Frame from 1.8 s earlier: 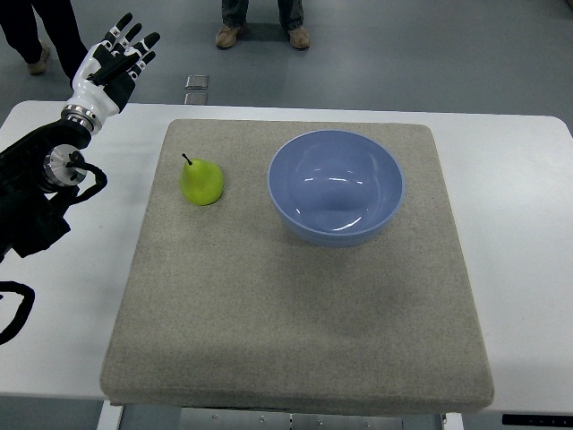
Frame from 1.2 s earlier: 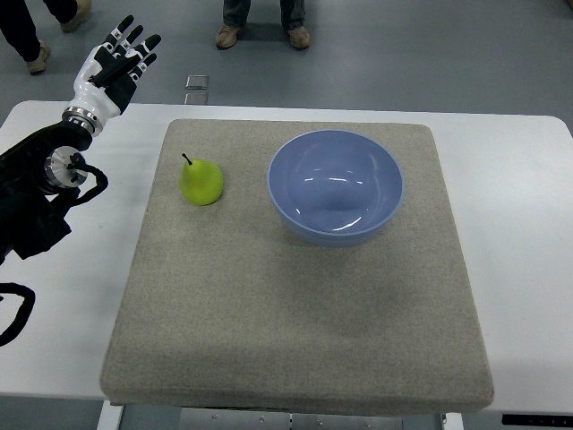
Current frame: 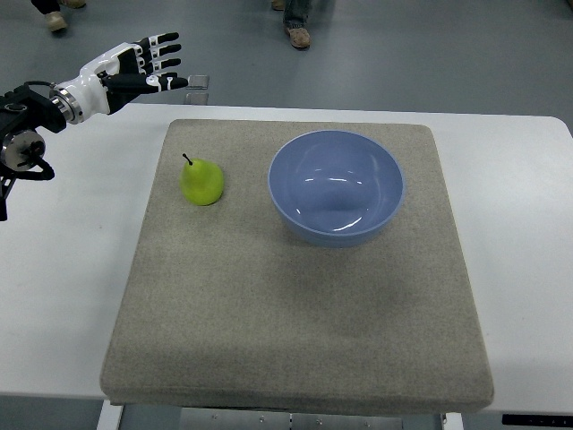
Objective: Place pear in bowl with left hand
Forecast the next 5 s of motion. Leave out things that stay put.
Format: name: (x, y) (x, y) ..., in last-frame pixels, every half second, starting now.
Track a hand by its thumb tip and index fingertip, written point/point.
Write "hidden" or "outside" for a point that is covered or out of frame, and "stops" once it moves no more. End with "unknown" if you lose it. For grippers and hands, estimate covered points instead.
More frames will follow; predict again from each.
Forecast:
green pear: (201, 182) (201, 182) (201, 182) (201, 182) (201, 182) (201, 182) (201, 182) (201, 183) (206, 175) (219, 128) (245, 98)
black and white robot hand: (186, 82)/(177, 35) (182, 122)/(197, 64) (184, 165)/(219, 107) (184, 185)/(227, 135) (186, 197)/(230, 153) (190, 206)/(233, 167) (191, 208)/(229, 177) (192, 206)/(225, 178) (198, 199)/(230, 171) (213, 156)/(246, 122) (240, 129)/(274, 91)

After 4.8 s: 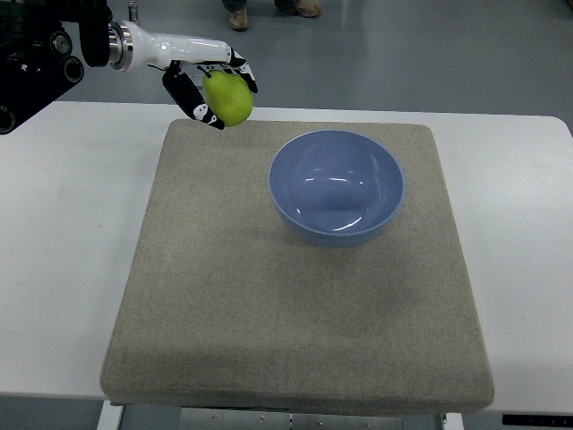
green pear: (227, 98) (266, 101) (314, 127) (322, 152) (321, 162) (320, 168) (330, 192) (329, 200) (322, 195) stops
black and white robot hand: (223, 128)/(256, 91) (260, 133)/(296, 95) (303, 158)/(346, 123) (312, 181)/(354, 148) (312, 191)/(351, 159) (311, 196)/(350, 164) (310, 202)/(361, 158) (309, 193)/(366, 137) (288, 151)/(331, 86) (253, 107)/(271, 44) (218, 75)/(209, 24)

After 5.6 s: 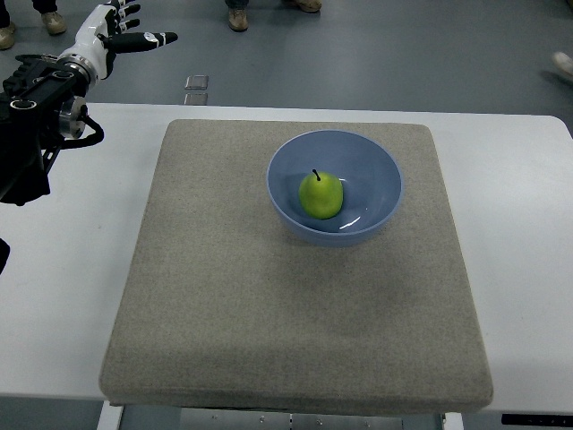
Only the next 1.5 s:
black and white robot hand: (176, 37)/(137, 1) (174, 51)/(150, 15) (171, 65)/(162, 29) (169, 76)/(172, 40)

